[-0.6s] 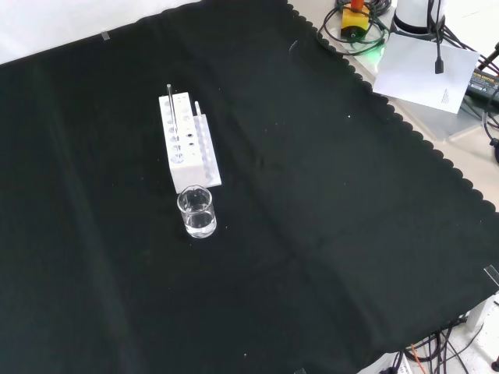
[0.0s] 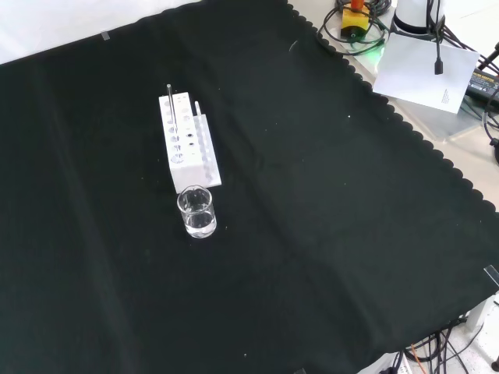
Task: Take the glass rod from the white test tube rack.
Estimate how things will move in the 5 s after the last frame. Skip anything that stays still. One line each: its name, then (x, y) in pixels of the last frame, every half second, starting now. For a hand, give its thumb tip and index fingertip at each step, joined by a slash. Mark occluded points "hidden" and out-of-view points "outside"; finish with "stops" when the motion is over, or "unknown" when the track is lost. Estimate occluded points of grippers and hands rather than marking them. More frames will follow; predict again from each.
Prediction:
white robot hand: outside outside outside outside outside (192, 45)/(140, 36) (193, 69)/(144, 66) (190, 88)/(144, 89) (183, 95)/(146, 98) (178, 95)/(154, 99) (174, 97)/(159, 100)

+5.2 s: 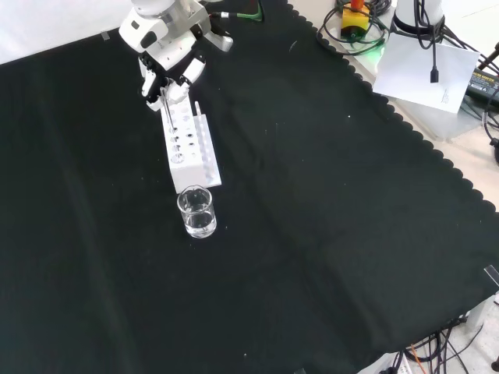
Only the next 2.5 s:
glass rod: (171, 123) (171, 123) (172, 125) (174, 120) (172, 102) (166, 78)
white robot hand: (172, 98)/(161, 101) (174, 99)/(161, 101) (177, 102)/(163, 105) (177, 95)/(166, 97) (174, 69)/(164, 72) (172, 38)/(160, 40)

